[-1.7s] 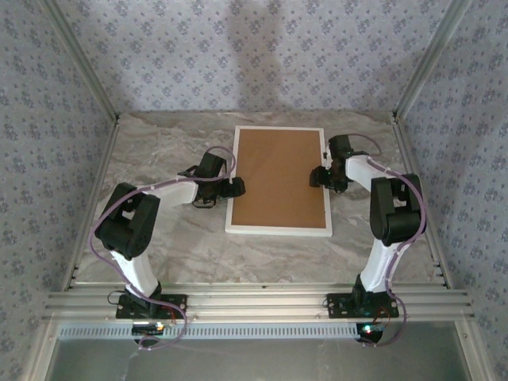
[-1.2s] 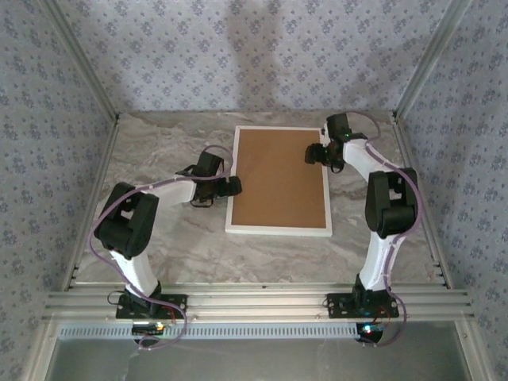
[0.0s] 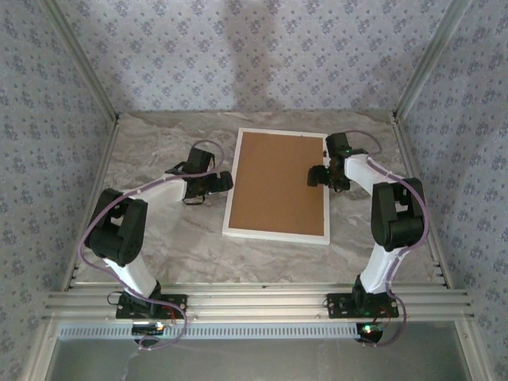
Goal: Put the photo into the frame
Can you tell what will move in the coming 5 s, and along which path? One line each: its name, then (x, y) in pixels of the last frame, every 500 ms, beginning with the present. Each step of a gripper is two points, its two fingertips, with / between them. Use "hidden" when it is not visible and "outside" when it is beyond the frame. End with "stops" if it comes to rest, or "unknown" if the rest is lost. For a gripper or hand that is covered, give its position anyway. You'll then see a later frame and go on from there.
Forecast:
white picture frame with brown backing: (279, 185) (279, 185) (279, 185) (279, 185) (279, 185) (274, 186) (268, 187) stops
robot's left gripper: (203, 189)/(227, 183) (203, 192)/(227, 186) (205, 192)/(229, 187) (218, 187)/(241, 185) (228, 185)/(239, 184) (223, 185)/(226, 184) (219, 187)/(221, 187) stops
robot's right gripper: (313, 183)/(335, 185) (310, 181)/(331, 183) (309, 182)/(330, 183) (314, 178)/(340, 183) (329, 179)/(353, 190) (325, 175)/(347, 185) (317, 155)/(330, 161) (312, 152)/(326, 157) (312, 151)/(326, 155) (310, 151)/(325, 155) (307, 151)/(324, 153)

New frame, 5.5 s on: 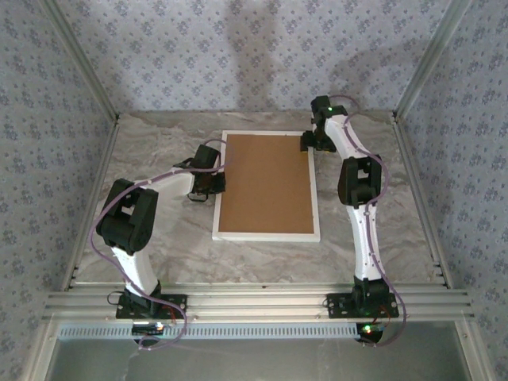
robot's right gripper: (305, 151)/(323, 152) (311, 153)/(330, 155) (317, 177)/(337, 181) (314, 179)/(334, 182) (312, 182)/(331, 185) (310, 182)/(330, 183) (308, 183)/(332, 182) (309, 182)/(335, 182) (320, 191)/(348, 194) (317, 214)/(341, 216) (315, 218)/(339, 220)

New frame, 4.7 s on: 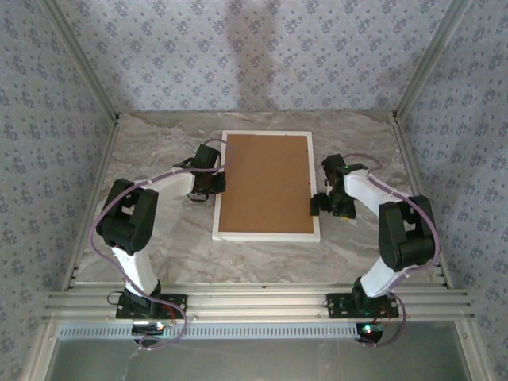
white picture frame with brown backing: (267, 185) (267, 185) (267, 185) (266, 187) (265, 190) (263, 194) stops
robot's left gripper: (219, 187)/(220, 187) (219, 187)/(220, 187) (219, 187)/(221, 187) (219, 187)/(220, 187) (219, 187)/(220, 187) (217, 196)/(218, 196) (203, 203)/(218, 202) (191, 171)/(211, 169) (193, 164)/(212, 163) (195, 164)/(214, 163) (198, 164)/(216, 163)
robot's right gripper: (316, 215)/(340, 217) (314, 218)/(338, 220) (310, 219)/(334, 220) (309, 219)/(336, 219) (309, 206)/(336, 208) (303, 174)/(326, 179) (299, 173)/(316, 177) (304, 176)/(310, 177) stops

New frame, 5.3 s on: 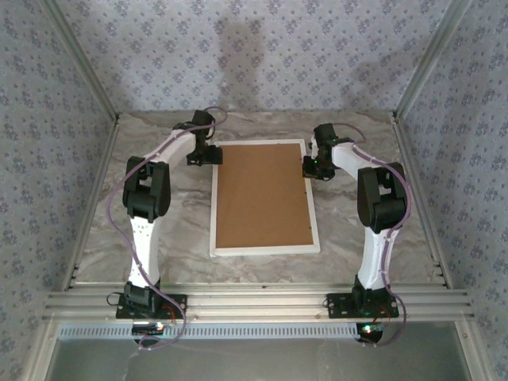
robot's left gripper: (200, 164)/(217, 163) (203, 161)/(221, 161) (205, 160)/(222, 162) (206, 159)/(224, 161) (210, 159)/(227, 162) (213, 161)/(232, 164) (201, 160)/(223, 160) (193, 189)/(215, 187) (197, 189)/(218, 187) (201, 187)/(221, 185) (201, 189)/(222, 185)

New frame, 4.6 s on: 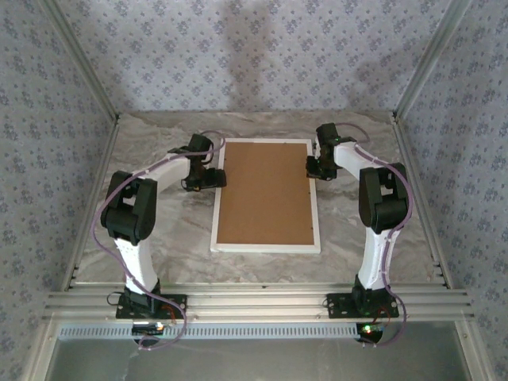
robot's left gripper: (201, 188)/(221, 185) (202, 189)/(223, 186) (206, 189)/(226, 186) (200, 183)/(222, 180) (190, 197)/(212, 193) (189, 217)/(212, 213) (193, 219)/(216, 215) (196, 221)/(219, 218) (202, 221)/(224, 219) (201, 217)/(223, 217) (194, 190)/(218, 187)

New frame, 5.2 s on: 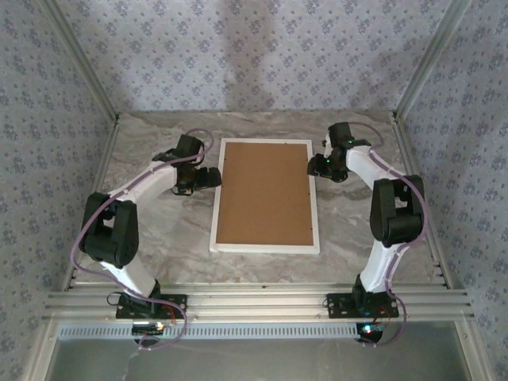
robot's left gripper: (193, 187)/(216, 182) (189, 207)/(211, 202) (192, 219)/(215, 215) (195, 220)/(217, 217) (199, 220)/(221, 217) (201, 220)/(224, 219) (201, 218)/(224, 218) (195, 194)/(221, 192) (209, 187)/(231, 180) (219, 183)/(239, 174) (219, 152)/(241, 146)
robot's right gripper: (310, 173)/(323, 176) (310, 197)/(322, 199) (311, 200)/(316, 201) (310, 200)/(316, 201) (311, 199)/(317, 200) (312, 199)/(317, 200) (312, 198)/(317, 199) (311, 196)/(322, 199) (309, 200)/(325, 205) (296, 215)/(312, 219) (288, 204)/(308, 208)

